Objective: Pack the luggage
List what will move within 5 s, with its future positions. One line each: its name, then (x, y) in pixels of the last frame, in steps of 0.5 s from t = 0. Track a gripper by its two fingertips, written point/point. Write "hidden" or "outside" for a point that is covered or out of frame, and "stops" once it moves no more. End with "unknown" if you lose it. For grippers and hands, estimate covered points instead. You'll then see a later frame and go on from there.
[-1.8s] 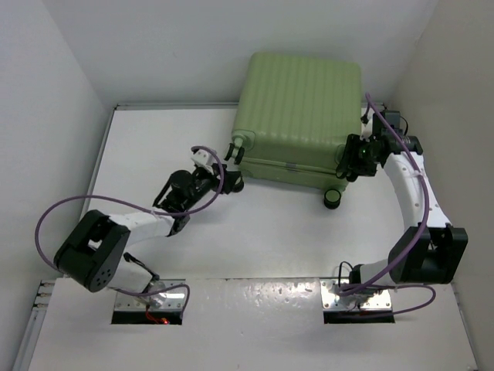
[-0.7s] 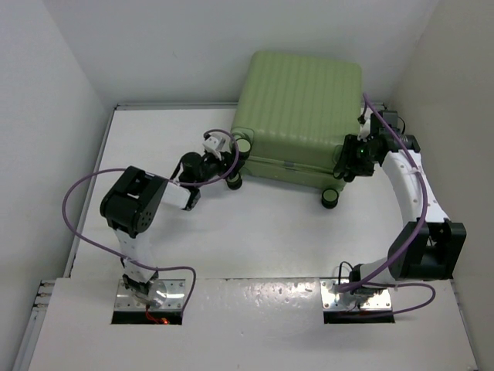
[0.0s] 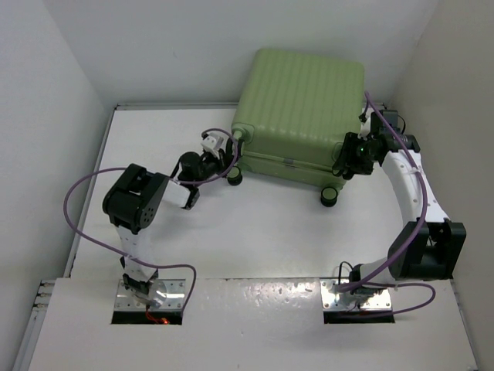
robot's left gripper: (238, 157)/(238, 157) (236, 160)/(236, 160) (242, 162)/(242, 162) (259, 172)/(259, 172) (284, 176)/(284, 176) (306, 180)/(306, 180) (310, 185)/(310, 185) (311, 187)/(311, 187) (321, 186)/(321, 186) (335, 190)/(335, 190) (332, 191)/(336, 195)

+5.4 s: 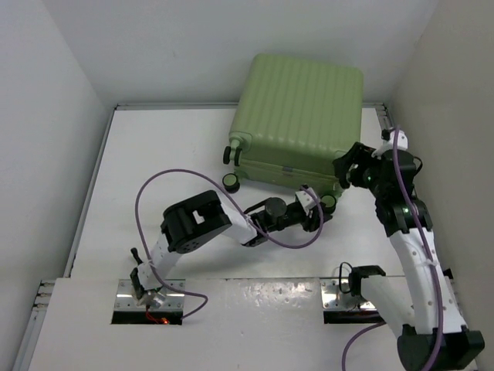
green hard-shell suitcase: (296, 125) (296, 125) (296, 125) (296, 125) (296, 125) (296, 125) (293, 126) (273, 125) (258, 124) stops
robot's left gripper: (327, 206)/(333, 217) (277, 154)/(289, 164) (232, 132)/(250, 138) (172, 80)/(188, 79) (212, 123)/(220, 124) (233, 159)/(236, 160) (226, 179)/(228, 180) (212, 183)/(216, 184) (186, 148)/(200, 148) (206, 152)/(229, 152) (211, 169)/(230, 168)
robot's right gripper: (336, 161)/(357, 167) (336, 194)/(350, 193) (333, 206)/(350, 207) (381, 185)/(387, 187) (392, 145)/(395, 147) (360, 135)/(363, 137) (347, 124)/(351, 125) (326, 117)/(332, 119) (328, 117)/(344, 121) (332, 165)/(350, 164) (317, 184)/(334, 180)

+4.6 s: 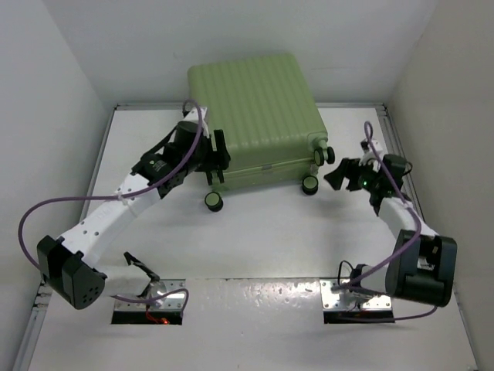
robot's left gripper: (208, 157)/(230, 157) (210, 170)/(228, 169) (212, 173)/(227, 172) stops
robot's right gripper: (326, 175)/(344, 173) (317, 182)/(332, 179) (307, 176)/(322, 172) (312, 176)/(329, 173) (298, 196)/(318, 178) (301, 196)/(314, 176) (302, 186)/(305, 173) (306, 175)/(311, 159) (312, 172)/(316, 161) (321, 163)/(321, 163) (324, 169)/(324, 169)

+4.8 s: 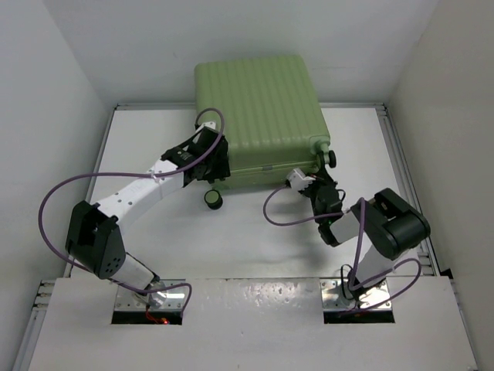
green hard-shell suitcase: (261, 124) (261, 123) (262, 123) (264, 122) (263, 119) (260, 117) (261, 118) (266, 121) (266, 123) (255, 122) (233, 121)
robot's left gripper: (213, 173)/(227, 172) (214, 173)/(228, 171) (215, 174)/(229, 171) (209, 169)/(222, 166) (195, 155)/(208, 156) (189, 151)/(202, 153) (183, 149)/(196, 152) (187, 138)/(211, 146) (251, 144)/(274, 155) (253, 159)/(275, 170) (255, 159)/(278, 169)
robot's right gripper: (323, 168)/(324, 168) (324, 171)/(325, 171) (323, 174)/(323, 174) (328, 174)/(328, 174) (327, 164)/(328, 164) (326, 141)/(326, 141) (324, 111)/(325, 111) (327, 119)/(327, 119) (330, 122)/(330, 122) (321, 128)/(322, 128) (292, 132)/(293, 132)

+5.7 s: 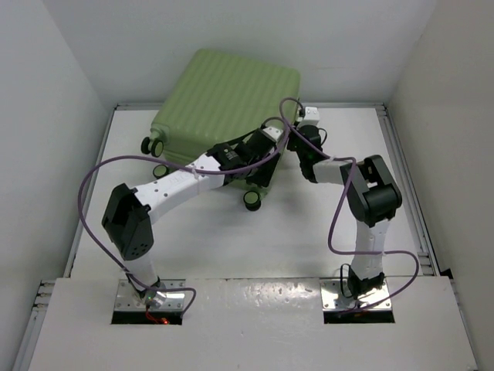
green hard-shell suitcase: (225, 121) (225, 129) (221, 138) (221, 138) (219, 130) (218, 126) (215, 126) (210, 126) stops
robot's left gripper: (253, 172)/(267, 178) (228, 182)/(239, 191) (204, 191)/(212, 205) (194, 186)/(201, 201) (182, 180)/(188, 193) (185, 180)/(192, 191) (178, 183)/(187, 193) (159, 179)/(176, 189) (126, 144)/(157, 156) (134, 138)/(159, 145) (127, 156)/(150, 164)
robot's right gripper: (290, 134)/(290, 134) (290, 153)/(290, 153) (286, 168)/(286, 168) (307, 155)/(308, 155) (307, 143)/(308, 143) (299, 121)/(300, 121) (308, 102)/(309, 101) (303, 124)/(311, 123) (322, 91)/(334, 93) (302, 116)/(314, 118) (316, 115)/(328, 117)

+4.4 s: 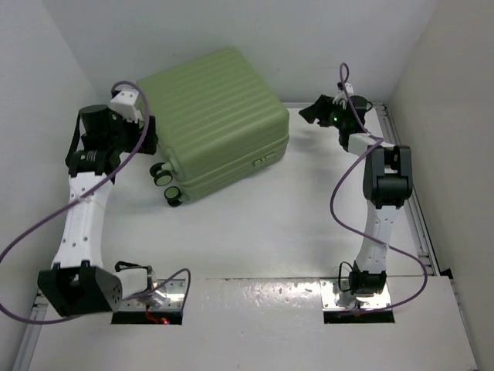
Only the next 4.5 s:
green hard-shell suitcase: (209, 126) (209, 126) (209, 126) (208, 129) (192, 141) (187, 145) stops
robot's left gripper: (128, 132)/(156, 138) (133, 156)/(154, 166) (121, 150)/(146, 152) (104, 156)/(131, 153) (101, 135)/(125, 130) (97, 135)/(120, 130) (97, 136)/(121, 132) (97, 139)/(121, 135) stops
robot's right gripper: (302, 112)/(314, 114) (315, 118)/(328, 119) (288, 98)/(299, 101) (269, 112)/(280, 112) (251, 141)/(263, 137) (250, 145)/(261, 145) (253, 143)/(259, 144) (259, 133)/(265, 135) (252, 139)/(258, 139) (255, 137)/(256, 136)

